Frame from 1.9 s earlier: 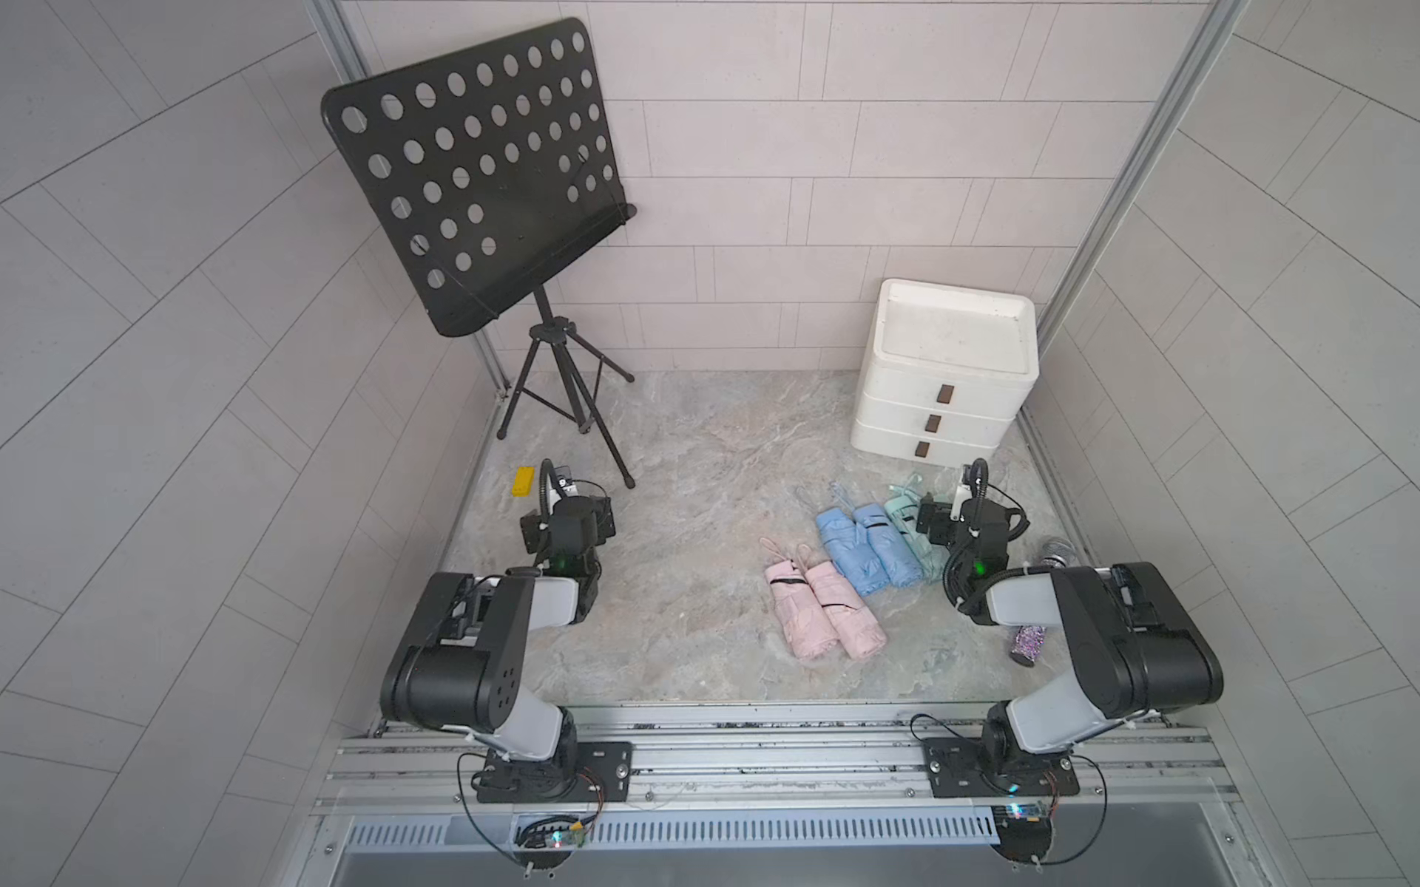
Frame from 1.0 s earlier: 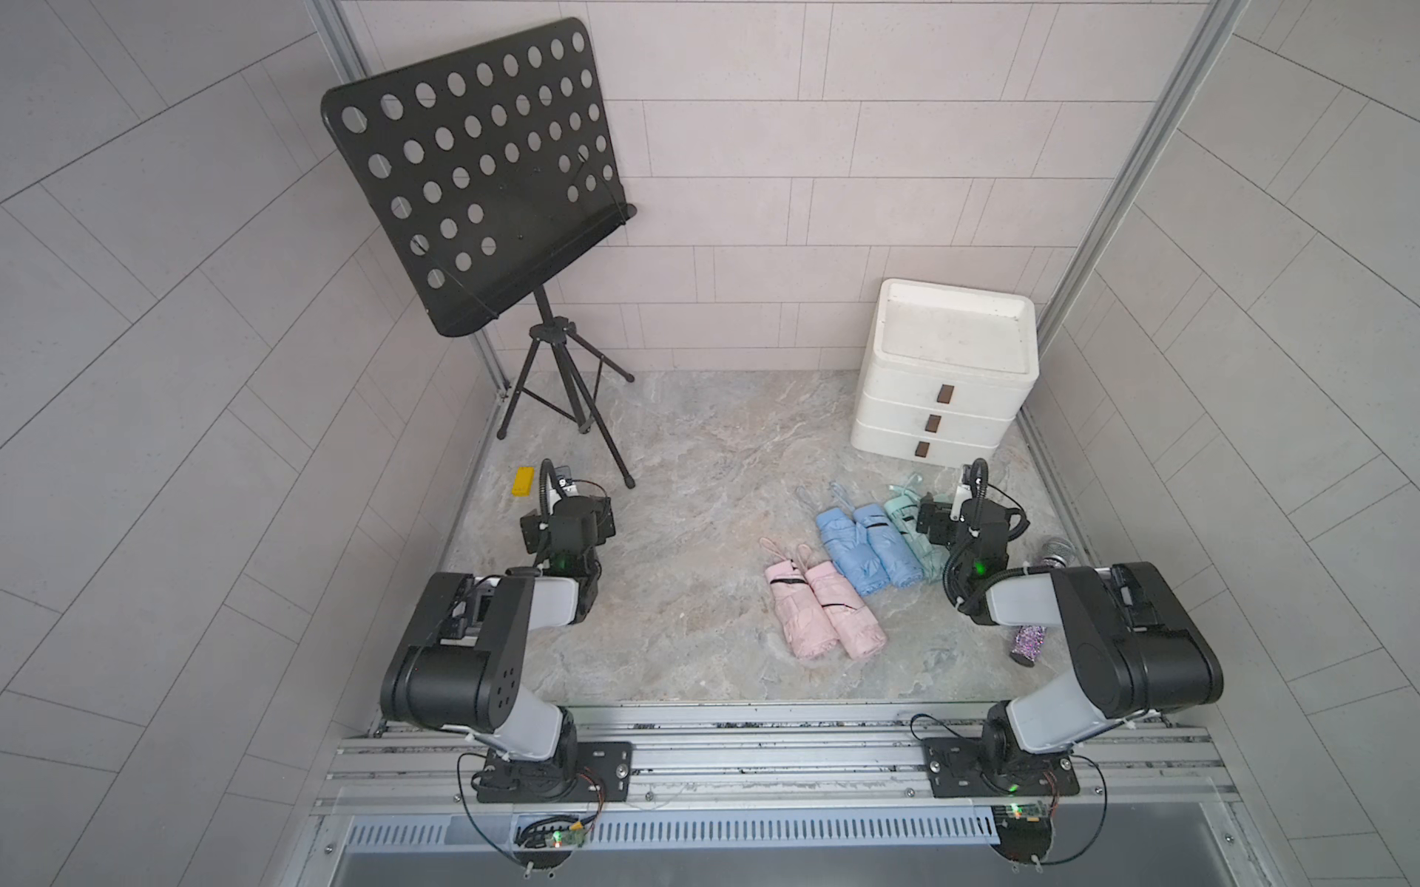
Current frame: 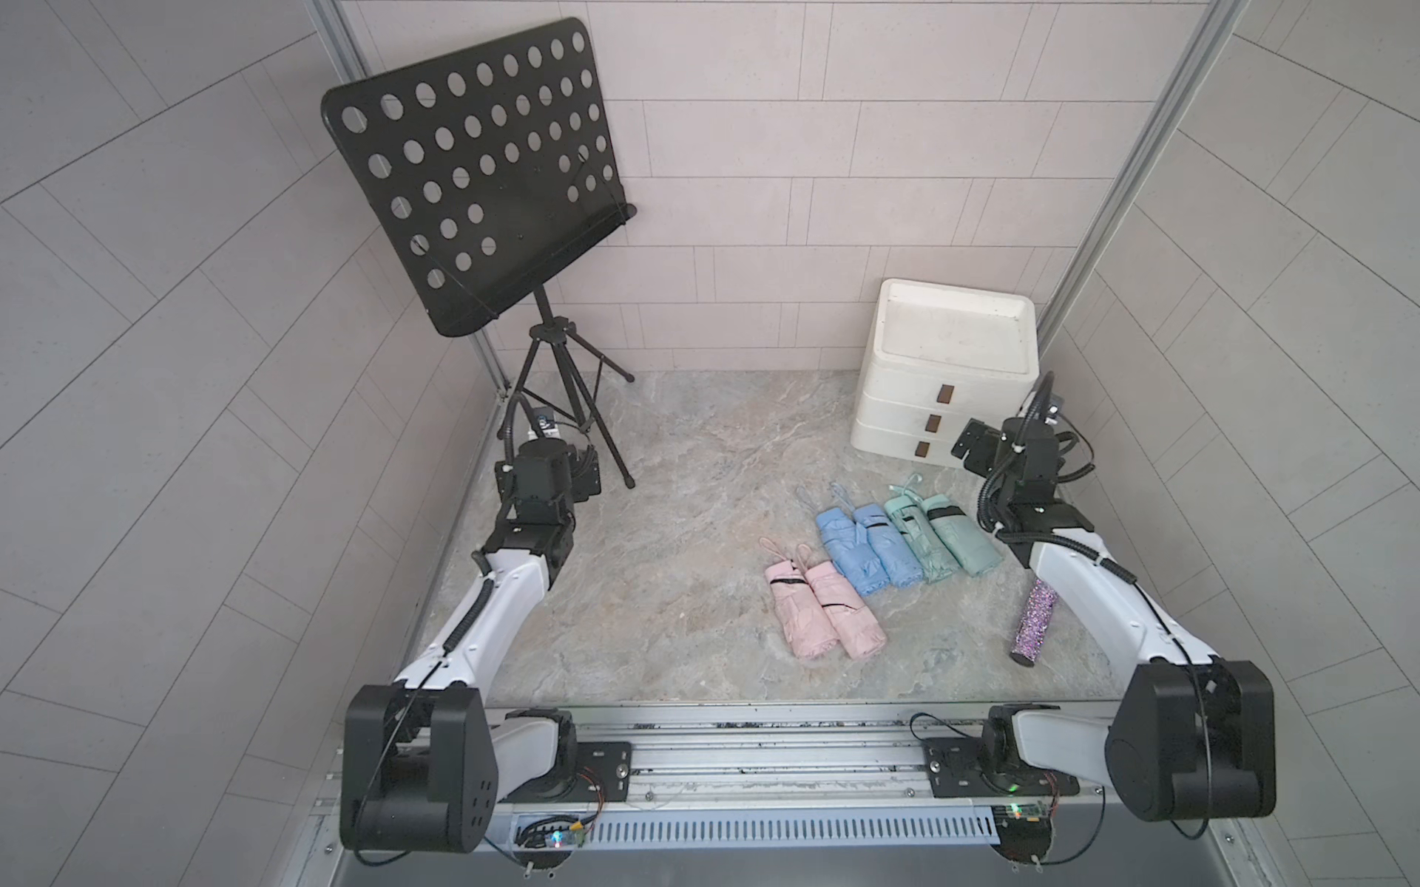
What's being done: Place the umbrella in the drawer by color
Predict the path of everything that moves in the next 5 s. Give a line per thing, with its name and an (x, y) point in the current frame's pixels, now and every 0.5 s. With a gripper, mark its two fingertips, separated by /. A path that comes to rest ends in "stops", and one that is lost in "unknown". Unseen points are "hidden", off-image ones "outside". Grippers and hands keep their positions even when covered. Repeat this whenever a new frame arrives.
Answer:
white plastic drawer cabinet: (943, 370) (943, 370) (943, 370) (943, 370) (939, 369) (923, 364) (894, 357) (852, 357) (798, 357) (774, 363) (757, 371)
left gripper: (504, 468)/(592, 455) (557, 421)/(601, 417) (628, 477)/(639, 448) (632, 477)/(645, 455) (636, 475)/(649, 460) (643, 472)/(652, 463) (646, 461)/(654, 452) (650, 428)/(657, 419) (687, 402)/(694, 395) (700, 377)/(706, 370) (709, 359)/(713, 353)
right gripper: (958, 439)/(1025, 452) (965, 379)/(1005, 381) (974, 350)/(996, 337) (981, 348)/(998, 336) (984, 345)/(997, 335) (974, 341)/(983, 333) (945, 337)/(952, 328) (903, 335)/(908, 326) (849, 340)/(852, 333) (825, 346)/(828, 339) (809, 351)/(811, 345)

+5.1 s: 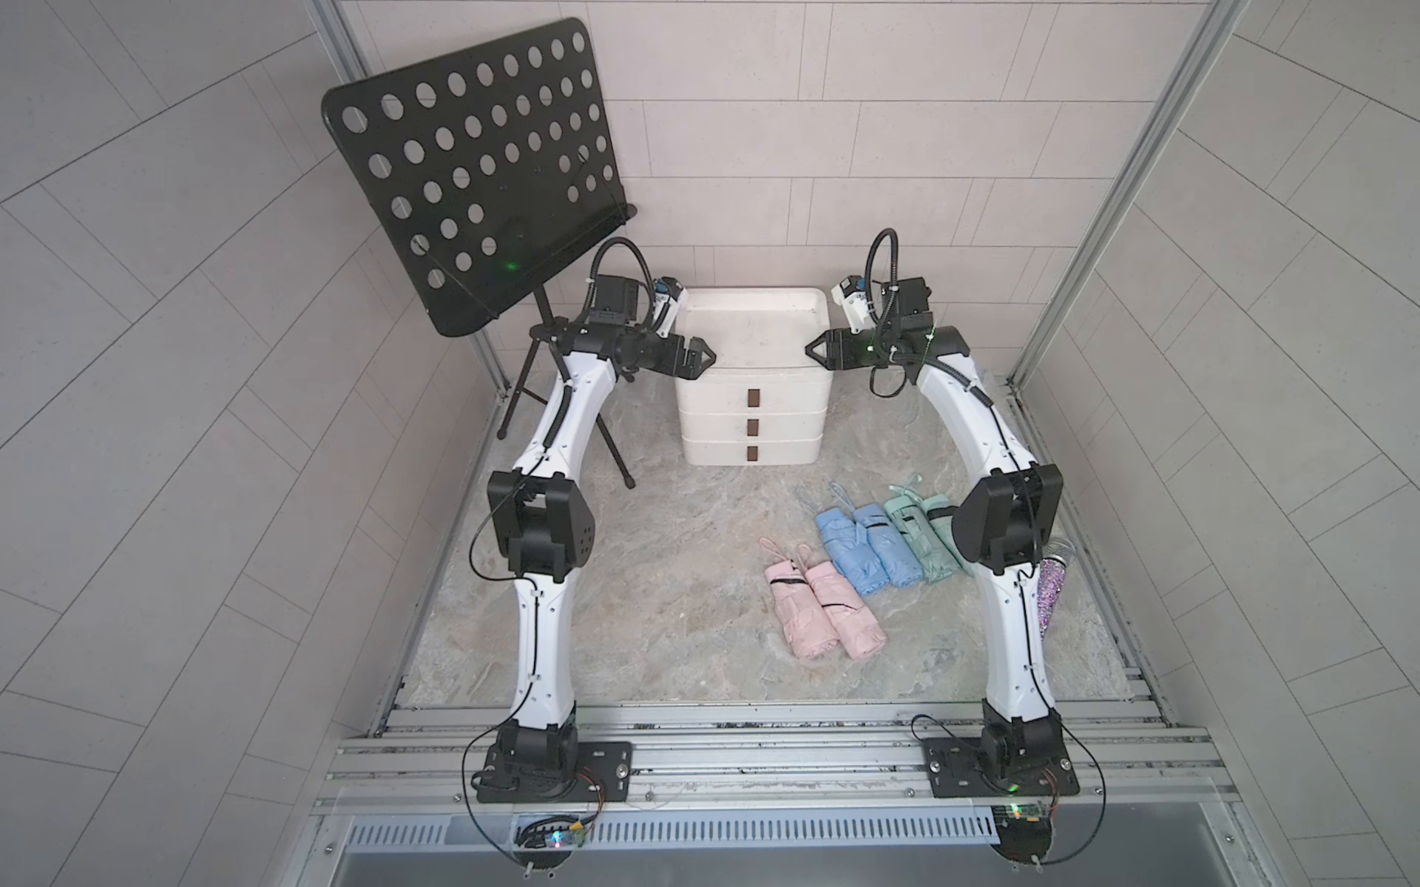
white plastic drawer cabinet: (752, 375) (743, 392) (739, 417) (737, 421) (737, 421) (736, 421) (732, 417) (721, 410) stops
left gripper: (712, 361)/(717, 355) (699, 392)/(706, 384) (692, 424)/(699, 415) (683, 401)/(690, 392) (678, 370)/(685, 361) (686, 355)/(692, 347) (688, 366)/(695, 357) (670, 375)/(677, 367) (674, 385)/(681, 378) (675, 374)/(682, 367) (676, 371)/(683, 363)
right gripper: (805, 353)/(808, 346) (794, 368)/(794, 361) (785, 392)/(788, 386) (806, 394)/(806, 388) (807, 442)/(807, 435) (791, 465)/(791, 458) (777, 448)/(777, 441) (771, 434)/(771, 427) (780, 423)/(780, 416) (784, 422)/(785, 413) (773, 423)/(772, 409)

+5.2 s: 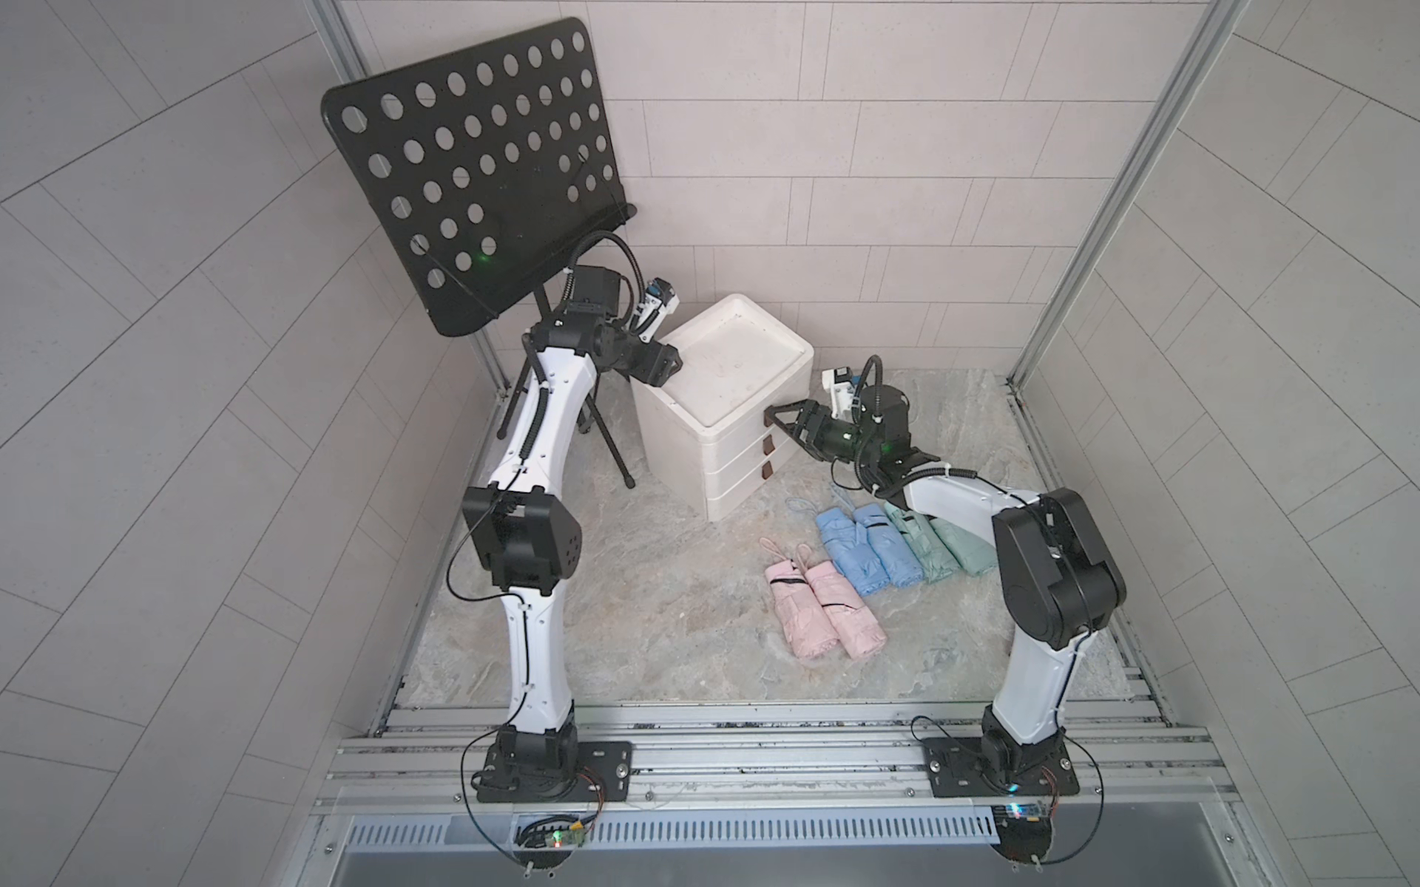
left gripper: (677, 370)/(683, 361) (666, 367)/(673, 358) (663, 365)/(669, 356) (662, 364)/(669, 355) (664, 364)/(671, 355) (667, 366)/(674, 357) (670, 368)/(677, 359) (659, 354)/(665, 342) (648, 351)/(655, 336) (655, 439)/(664, 428) (671, 526)/(678, 517)
right gripper: (770, 424)/(768, 408) (763, 420)/(763, 410) (765, 418)/(765, 411) (774, 426)/(774, 419) (791, 443)/(791, 437) (800, 456)/(801, 450) (809, 469)/(811, 463) (821, 474)/(824, 467) (833, 485)/(835, 478) (834, 551)/(835, 541) (813, 608)/(819, 590)

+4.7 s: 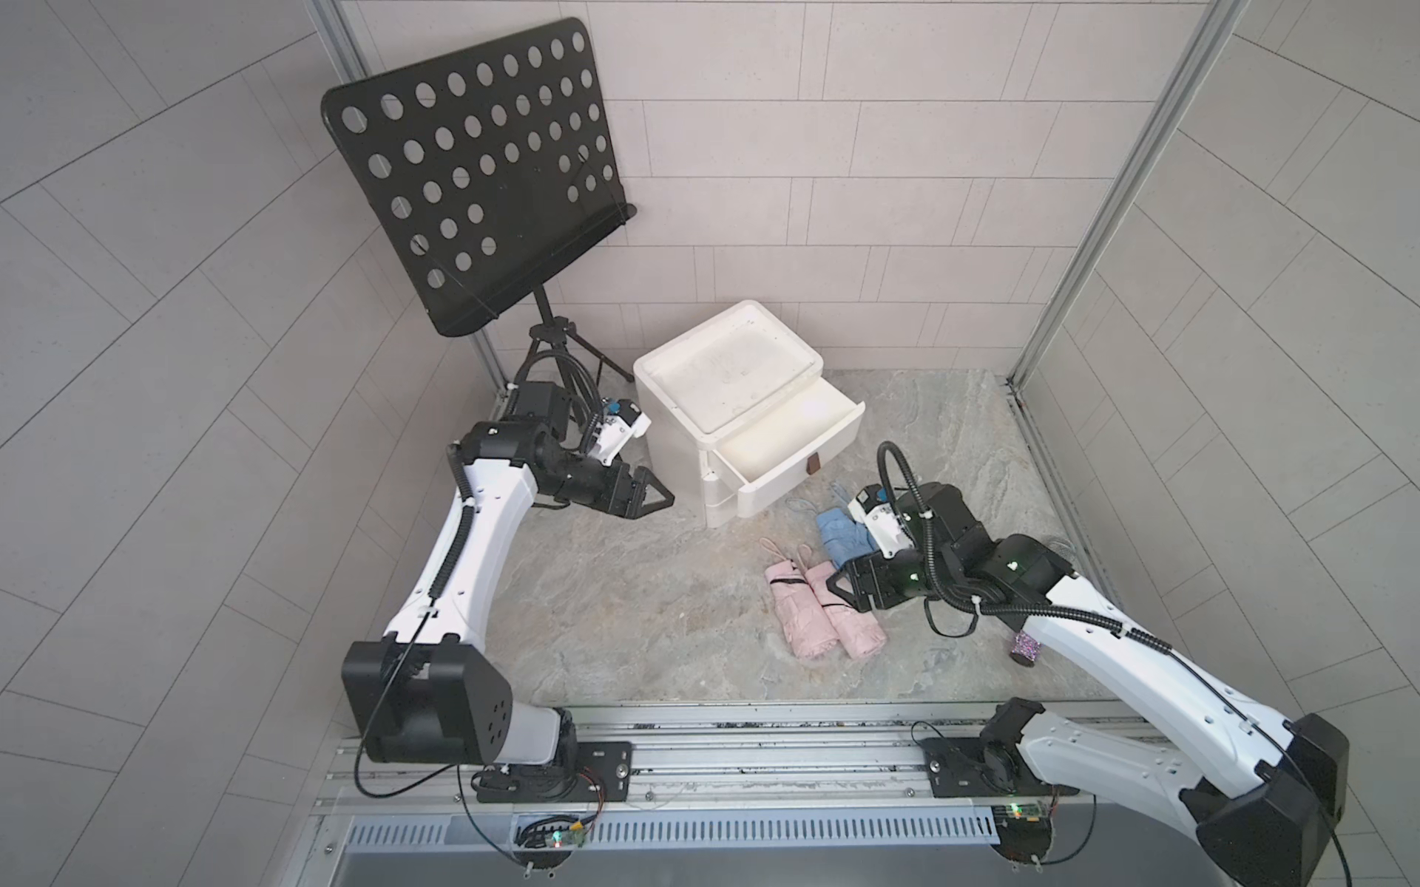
pink folded umbrella: (799, 610) (799, 610) (798, 611) (797, 612) (795, 616) (803, 583) (770, 519) (748, 491) (731, 472) (721, 472) (719, 473)
left gripper: (668, 506)/(674, 497) (674, 543)/(681, 534) (674, 547)/(681, 538) (674, 550)/(681, 541) (674, 552)/(681, 543) (673, 543)/(679, 534) (679, 493)/(684, 486) (693, 473)/(698, 466) (707, 463)/(714, 455) (718, 468)/(723, 451) (726, 470)/(730, 452)
right gripper: (828, 590)/(830, 577) (801, 623)/(810, 601) (792, 626)/(811, 603) (782, 628)/(812, 606) (781, 633)/(812, 614) (792, 608)/(821, 590) (757, 542)/(786, 525) (733, 512)/(763, 496) (714, 492)/(747, 478) (704, 489)/(737, 476) (699, 491)/(732, 479)

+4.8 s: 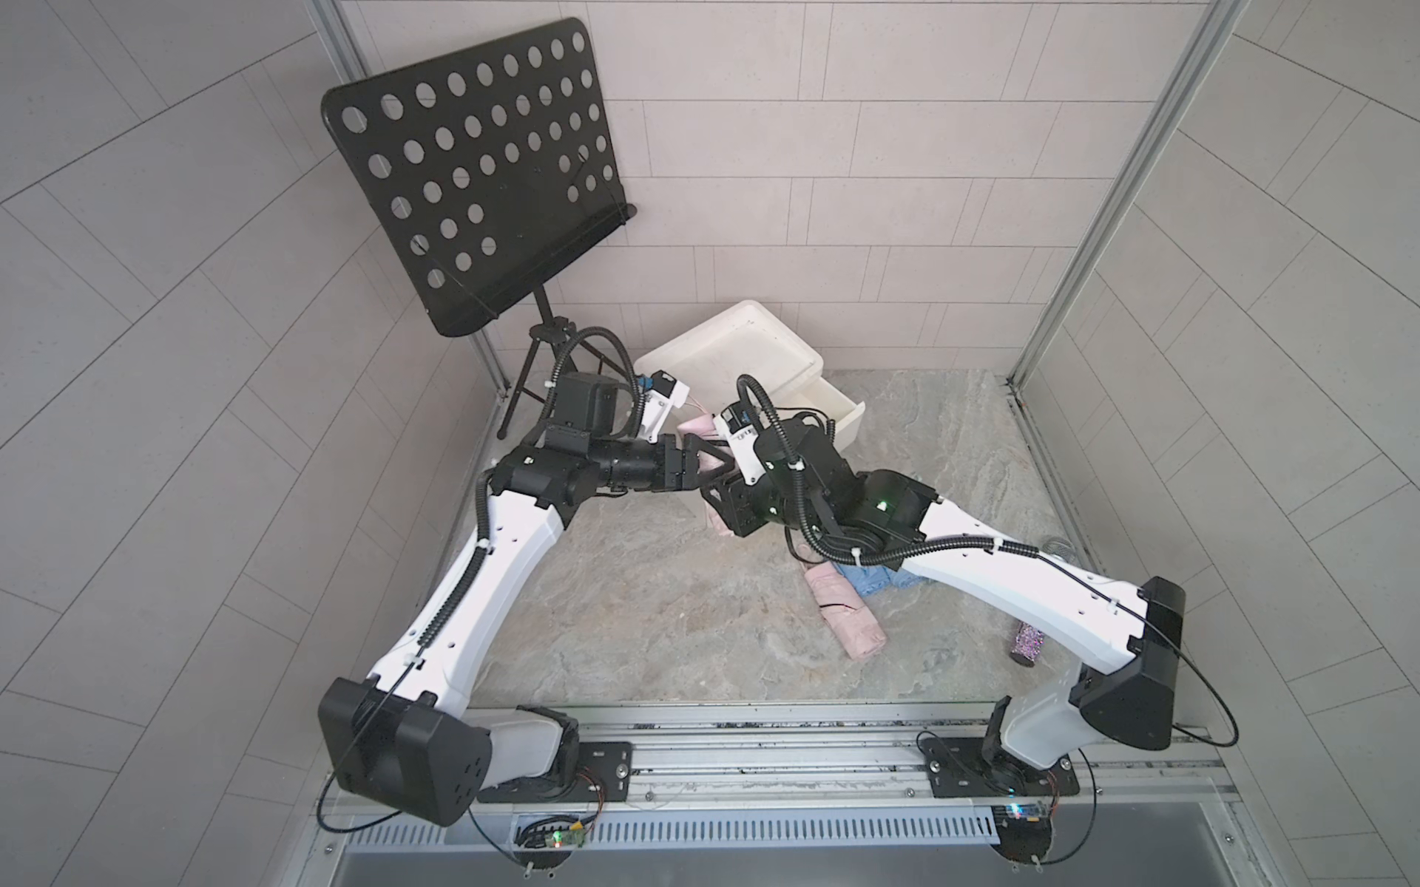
pink folded umbrella: (717, 475) (722, 471) (728, 462) (731, 457) (733, 457) (734, 457) (761, 423) (795, 389) (818, 393) (813, 413) (792, 421)
left gripper: (723, 472)/(728, 450) (730, 467)/(734, 455) (735, 457)/(739, 448) (738, 451)/(742, 443) (739, 450)/(743, 441) (741, 450)/(747, 441) (718, 435)/(725, 426) (693, 420)/(699, 410) (683, 418)/(690, 407) stops
right gripper: (699, 490)/(732, 477) (699, 492)/(732, 483) (734, 477)/(747, 470) (741, 474)/(743, 465) (723, 481)/(725, 470) (725, 479)/(727, 472) (750, 444)/(753, 436) (780, 408)/(788, 401) (800, 404)/(816, 403) (793, 416)/(814, 418) (774, 419)/(796, 428)

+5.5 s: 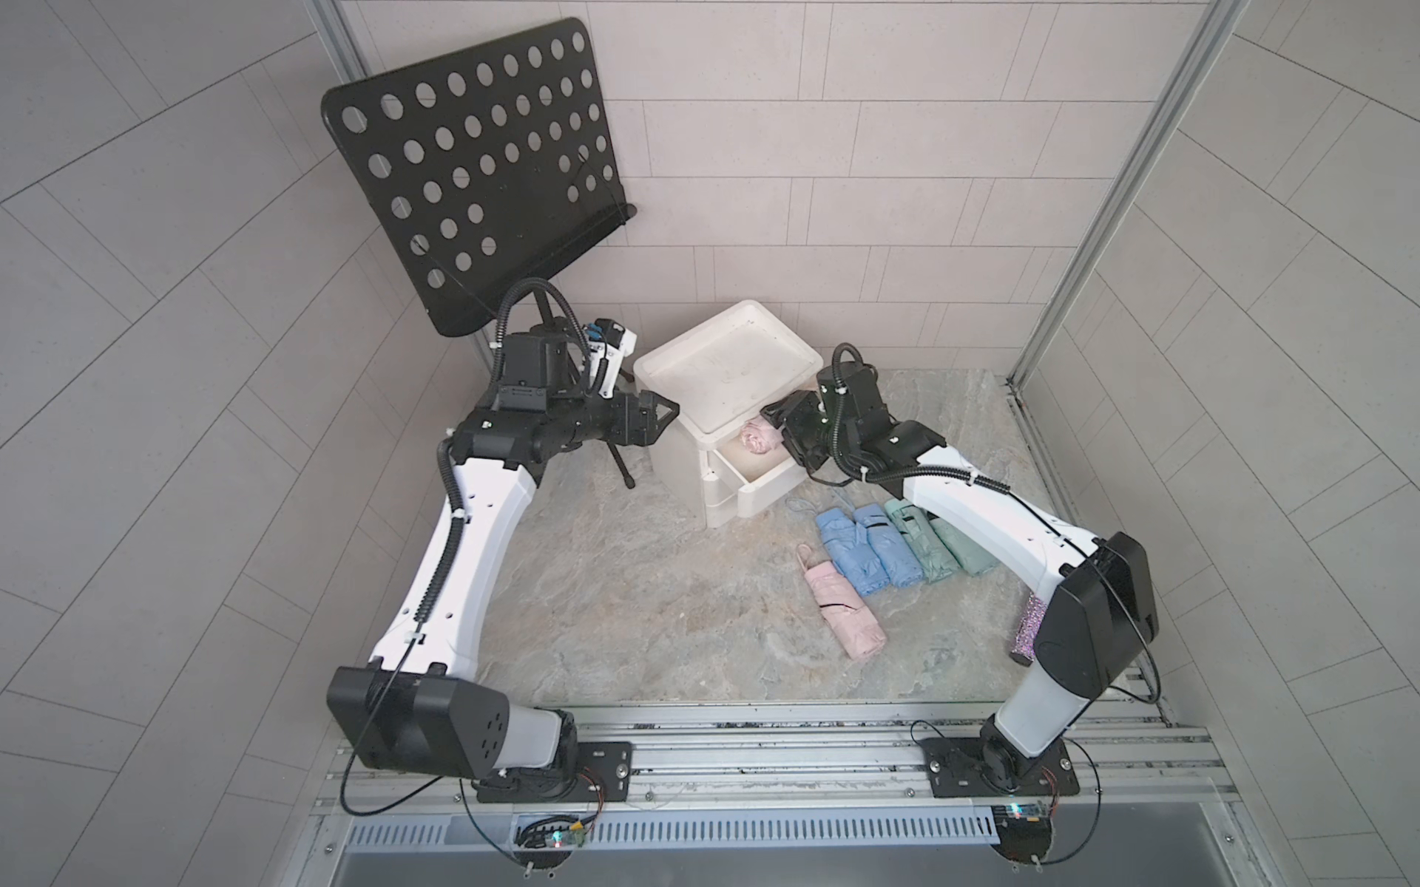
pink folded umbrella: (845, 610) (845, 610) (845, 610) (845, 610) (845, 610) (845, 610) (844, 600) (841, 576) (838, 551) (814, 517) (759, 468)
left gripper: (674, 417)/(681, 406) (675, 416)/(682, 405) (678, 416)/(685, 406) (688, 460)/(694, 450) (706, 539)/(712, 529) (711, 552)/(718, 543) (712, 551)/(718, 542) (710, 542)/(717, 533) (709, 533)/(715, 524) (713, 507)/(719, 497) (725, 454)/(732, 443)
right gripper: (761, 410)/(783, 428) (752, 402)/(778, 431) (753, 398)/(779, 428) (786, 435)/(803, 444) (803, 543)/(824, 532) (819, 589)/(850, 576) (826, 603)/(860, 589) (820, 581)/(851, 570) (815, 559)/(842, 550) (789, 526)/(811, 519) (733, 478)/(747, 470)

